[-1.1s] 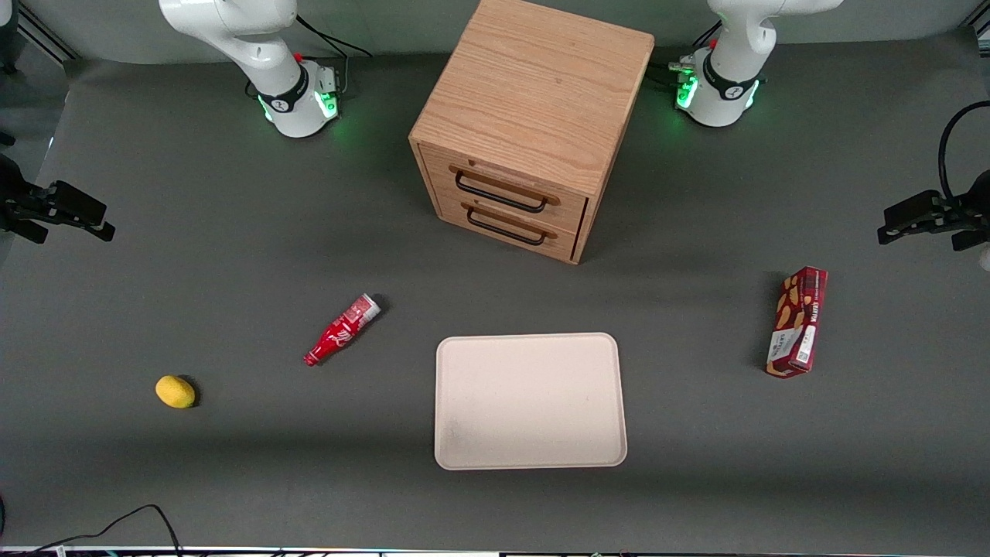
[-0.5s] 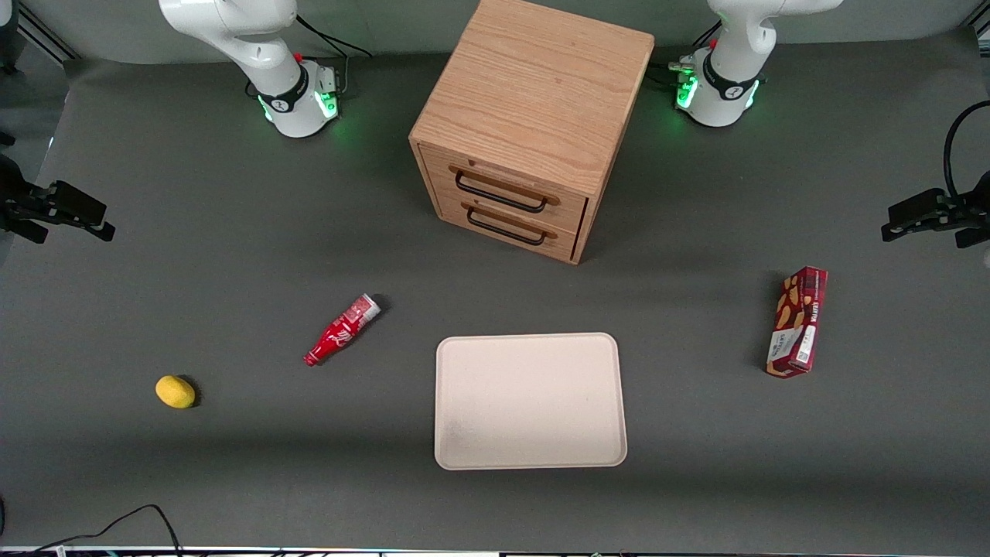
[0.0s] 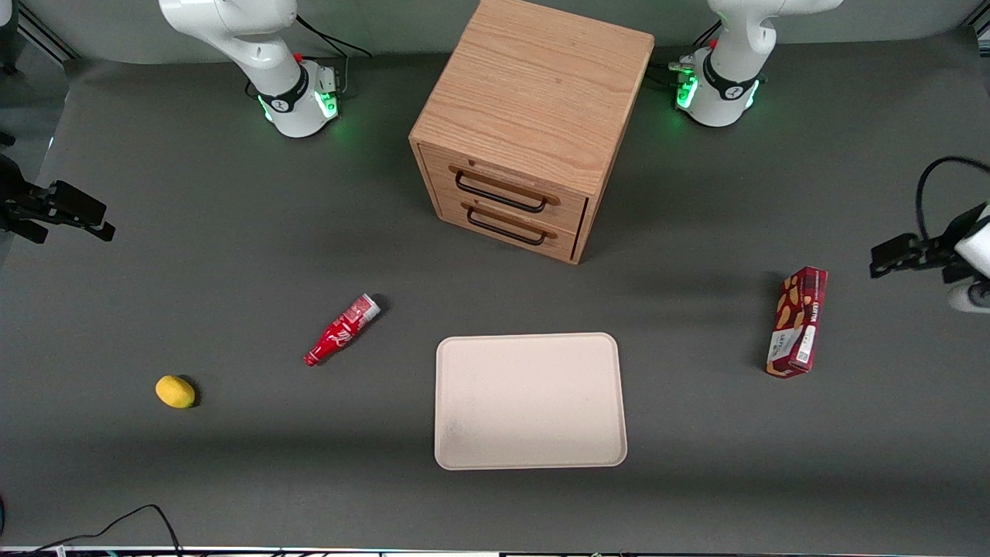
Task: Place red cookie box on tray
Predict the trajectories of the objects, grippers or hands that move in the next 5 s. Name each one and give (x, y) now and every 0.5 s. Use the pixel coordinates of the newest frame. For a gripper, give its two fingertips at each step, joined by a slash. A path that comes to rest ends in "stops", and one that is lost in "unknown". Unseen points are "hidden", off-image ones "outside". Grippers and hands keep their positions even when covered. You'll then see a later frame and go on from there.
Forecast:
red cookie box: (797, 322) (797, 322) (797, 322) (797, 322) (797, 322) (804, 326) (857, 309) (896, 278) (778, 293) (645, 352) (597, 378)
gripper: (875, 271)/(943, 276) (822, 301)/(878, 313) (804, 314)/(853, 330) (788, 317)/(834, 333) (792, 321)/(828, 333) (808, 330)/(812, 331) (865, 315)/(868, 316) (920, 283)/(924, 285) (771, 295)/(775, 296) (642, 362)/(645, 362) (598, 385)/(601, 385)

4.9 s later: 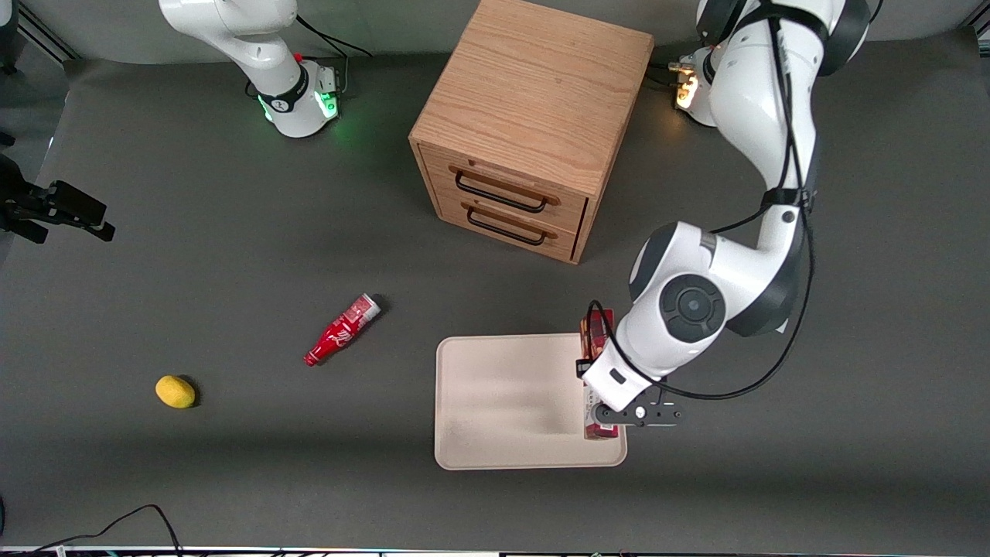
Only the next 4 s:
red cookie box: (600, 374) (592, 385) (592, 392) stops
gripper: (603, 381)/(606, 381) (591, 393)/(594, 393) (594, 401)/(599, 401) (581, 404)/(613, 404) (575, 402)/(621, 403) (650, 375)/(706, 376) (815, 324)/(881, 329) (892, 273)/(963, 280) (902, 248)/(974, 255)

